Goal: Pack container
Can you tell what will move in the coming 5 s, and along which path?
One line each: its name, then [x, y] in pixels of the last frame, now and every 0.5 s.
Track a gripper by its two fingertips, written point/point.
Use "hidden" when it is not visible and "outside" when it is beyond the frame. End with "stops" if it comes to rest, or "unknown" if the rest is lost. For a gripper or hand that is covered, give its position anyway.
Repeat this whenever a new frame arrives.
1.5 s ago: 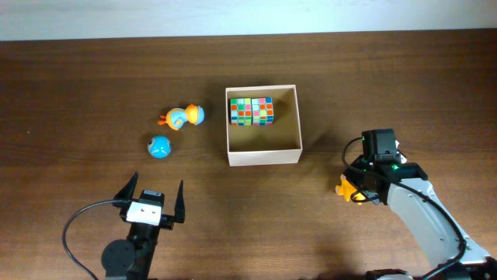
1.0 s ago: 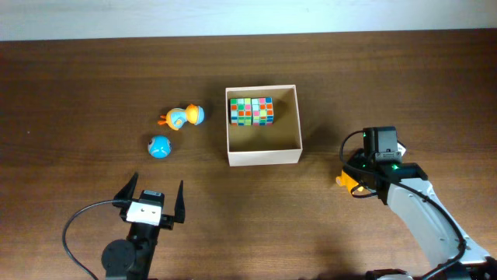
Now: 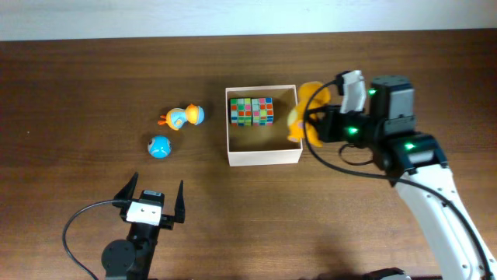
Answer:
yellow animal toy: [308, 114] [290, 121] [271, 127] [256, 136] [252, 139] [254, 138] stops
robot's right gripper: [305, 114]/[306, 114] [280, 115]/[282, 116] [264, 119]/[265, 120] [249, 127]/[251, 129] [250, 128]/[252, 131] [251, 122]/[260, 131] [245, 119]/[261, 133] [287, 84]/[310, 106] [400, 99]/[431, 130] [390, 130]/[424, 154] [389, 132]/[423, 155]

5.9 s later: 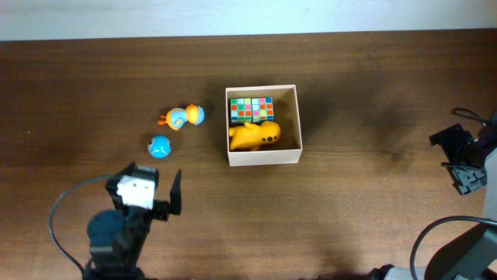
blue and orange duck toy: [182, 117] [182, 117] [182, 117] [182, 117] [182, 117] [183, 116] [184, 115] [216, 109] [250, 103] [267, 112] [278, 126]
robot's left gripper: [134, 161]/[177, 170] [137, 111]/[178, 121] [151, 98]/[187, 104] [156, 99]/[189, 103] [163, 116]/[193, 119] [173, 119]/[187, 120] [185, 119]/[185, 119] [181, 94]/[181, 94] [237, 86]/[238, 86] [280, 119]/[280, 119] [280, 129]/[280, 129]

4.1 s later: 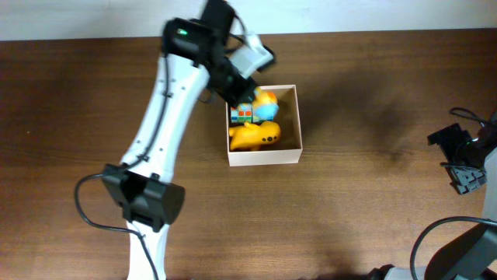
yellow animal toy: [255, 135] [255, 135] [255, 135] [255, 136] [257, 138] [257, 138] [259, 137] [262, 137] stops
blue and orange duck toy: [259, 102] [270, 116] [280, 130] [285, 136] [286, 138] [287, 138] [289, 138] [292, 137] stops
robot's left gripper: [256, 98]/[256, 98] [280, 122]/[280, 122] [281, 129]/[281, 130] [280, 119]/[284, 141] [282, 116]/[286, 139] [282, 118]/[286, 134] [281, 121]/[285, 137] [282, 113]/[287, 129] [270, 104]/[278, 120] [272, 108]/[280, 125] [291, 103]/[299, 121]

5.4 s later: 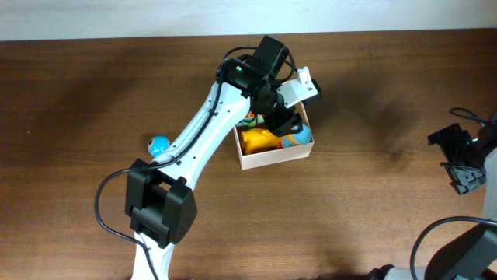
blue and orange duck toy: [295, 136] [295, 137] [295, 136] [292, 130] [289, 126] [294, 130] [294, 128] hidden hidden [294, 130] [293, 125]
robot's left gripper: [293, 112]/[301, 129] [295, 124]/[302, 140] [297, 131]/[299, 135] [289, 123]/[290, 124] [282, 109]/[282, 111] [301, 121]/[302, 123] [298, 116]/[298, 117] [297, 96]/[297, 97] [303, 121]/[304, 123] [305, 130]/[306, 131] [289, 110]/[290, 110]

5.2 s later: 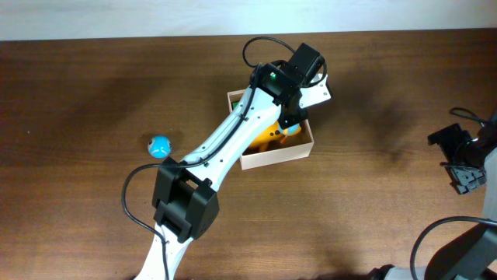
blue and orange duck toy: [293, 121] hidden hidden hidden hidden hidden [301, 114] hidden hidden hidden [289, 109]
robot's left gripper: [290, 106]/[290, 107] [287, 98]/[287, 98] [288, 114]/[288, 114] [296, 120]/[296, 120] [296, 108]/[296, 109] [295, 87]/[295, 88] [294, 100]/[294, 101] [295, 103]/[297, 115] [293, 93]/[300, 125] [296, 60]/[307, 91] [268, 51]/[282, 78]

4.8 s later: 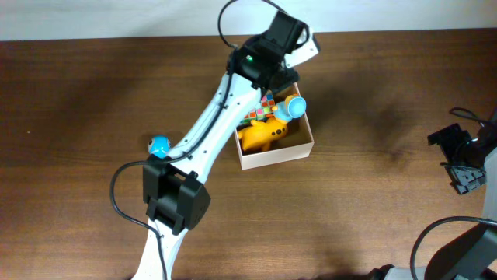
yellow animal toy: [262, 134] [262, 134] [264, 134] [273, 139] [278, 142] [275, 138] stops
blue and orange duck toy: [289, 109] [289, 109] [291, 113] [300, 121] [307, 124] [307, 120] [306, 123] [304, 119] [302, 115] stops
open cardboard box: [270, 125] [270, 125] [270, 125] [277, 127] [282, 129] stops
multicolored puzzle cube: [245, 114] [245, 114] hidden hidden [255, 117] [255, 117] [255, 117] [255, 117] hidden [255, 117] [255, 117]
multicolored puzzle cube: [265, 108] [265, 108] [265, 108] hidden hidden hidden hidden hidden hidden [276, 111] [276, 111]
robot's left gripper: [269, 43]/[284, 72] [270, 64]/[282, 88] [272, 79]/[284, 102] [280, 94]/[290, 118] [285, 101]/[294, 123] [300, 85]/[309, 109] [297, 95]/[306, 118] [301, 88]/[311, 112] [309, 69]/[321, 93] [295, 60]/[307, 83] [294, 76]/[306, 98]

